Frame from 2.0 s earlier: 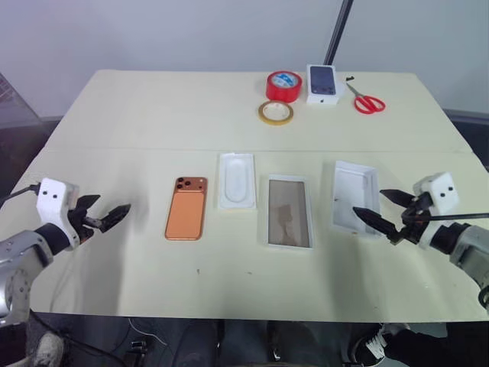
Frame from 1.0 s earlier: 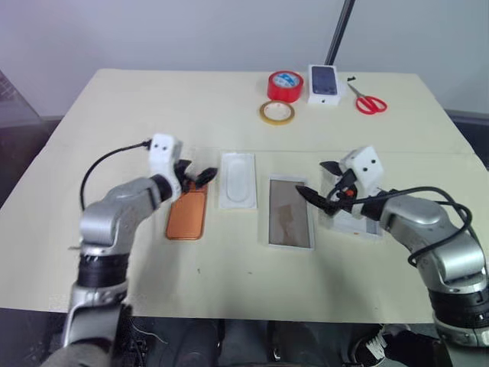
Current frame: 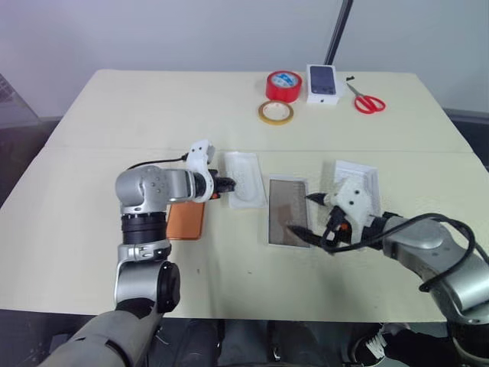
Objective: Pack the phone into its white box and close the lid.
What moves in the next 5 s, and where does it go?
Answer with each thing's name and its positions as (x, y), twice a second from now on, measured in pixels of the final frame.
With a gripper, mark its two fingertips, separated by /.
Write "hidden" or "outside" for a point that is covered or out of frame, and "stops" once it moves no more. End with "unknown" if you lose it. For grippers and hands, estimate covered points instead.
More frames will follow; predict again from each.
white insert tray: (245, 180) (241, 178) (240, 172) (240, 167) (254, 186) (248, 192) (250, 192) (252, 193) (254, 193) (251, 193) (256, 194)
white box base with brown interior: (289, 212) (289, 212) (274, 206) (254, 196) (254, 196) (251, 196) (252, 196) (252, 196) (254, 196) stops
left gripper: (235, 183)/(233, 187) (231, 182)/(229, 184) (228, 176)/(227, 179) (228, 171)/(226, 174) (244, 187)/(241, 191) (229, 174)/(225, 179) (216, 192)/(208, 186) (207, 214)/(193, 195) (199, 216)/(181, 193) (174, 200)/(148, 189) (187, 206)/(170, 212)
right gripper: (287, 226)/(305, 196) (283, 255)/(287, 242) (275, 236)/(281, 218) (268, 217)/(277, 187) (282, 210)/(293, 180) (274, 175)/(275, 173) (264, 180)/(266, 177) (258, 186)/(260, 184) (255, 195)/(257, 193) (239, 192)/(241, 190) (205, 208)/(206, 205)

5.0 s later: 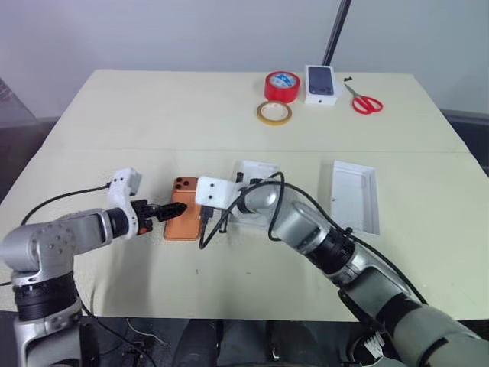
orange phone: (186, 208) (189, 209) (188, 206) (188, 206) (196, 194) (244, 181) (255, 190) (258, 193) (258, 195) (259, 195) (291, 206)
white box base with brown interior: (256, 196) (256, 196) (256, 196) (256, 196) (256, 196) (256, 196) (256, 196) (256, 196) (257, 197) (259, 197) (292, 208)
white box lid with orange phone picture: (356, 198) (356, 198) (356, 198) (356, 198) (356, 198) (356, 198) (356, 198) (356, 198) (356, 198) (356, 198) (368, 200)
left gripper: (187, 206)/(170, 212) (196, 207)/(173, 214) (200, 213)/(182, 215) (191, 206)/(183, 209) (194, 191)/(191, 194) (242, 178)/(239, 182) (255, 185)/(249, 189) (263, 182)/(246, 189) (217, 184)/(212, 187) (233, 194)/(231, 196) (269, 203)/(267, 204)
right gripper: (205, 208)/(206, 205) (208, 210)/(208, 207) (206, 211)/(206, 208) (206, 211)/(206, 208) (226, 198)/(227, 195) (284, 190)/(285, 187) (303, 190)/(305, 187) (300, 190)/(301, 187) (289, 192)/(290, 190) (280, 196)/(281, 193) (312, 208)/(314, 206)

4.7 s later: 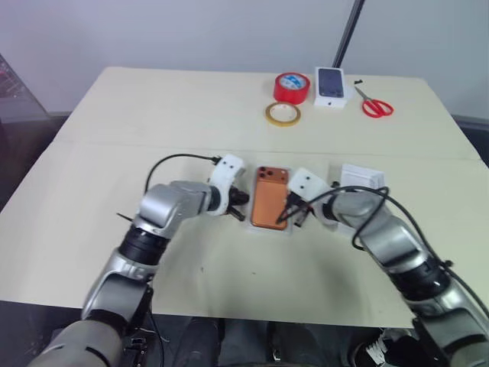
orange phone: (270, 197) (306, 211) (328, 219) (328, 219) (328, 219) (328, 219) (328, 219) (328, 219) (329, 219) hidden hidden
white box base with brown interior: (270, 200) (307, 213) (329, 221) stops
white box lid with orange phone picture: (362, 201) (372, 200) (377, 199) (377, 199) (334, 196) (291, 193) (287, 204) (310, 212) (320, 216) (324, 216) (330, 216)
left gripper: (250, 197)/(248, 200) (282, 207)/(280, 207) (287, 210)/(285, 208) (258, 211)/(256, 209) (248, 201)/(246, 199) (238, 190)/(236, 188) (267, 190)/(265, 188) (299, 196)/(297, 195) (289, 209)/(287, 208) (287, 217)/(286, 215) (303, 220)/(301, 219)
right gripper: (288, 200)/(290, 197) (328, 214)/(330, 212) (351, 217)/(359, 213) (350, 203)/(364, 200) (313, 194)/(324, 195) (277, 186)/(284, 189) (293, 179)/(298, 184) (336, 182)/(342, 191) (347, 196)/(352, 200) (347, 203)/(349, 201) (348, 206)/(350, 203)

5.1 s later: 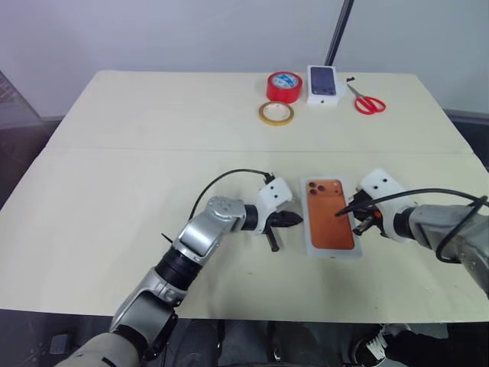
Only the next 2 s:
left gripper: (303, 220)/(302, 219) (306, 220)/(305, 219) (307, 204)/(306, 202) (306, 197)/(304, 196) (283, 186)/(281, 184)
right gripper: (348, 206)/(351, 203) (349, 208)/(352, 205) (356, 218)/(355, 212) (350, 234)/(346, 224) (348, 225)/(342, 215)

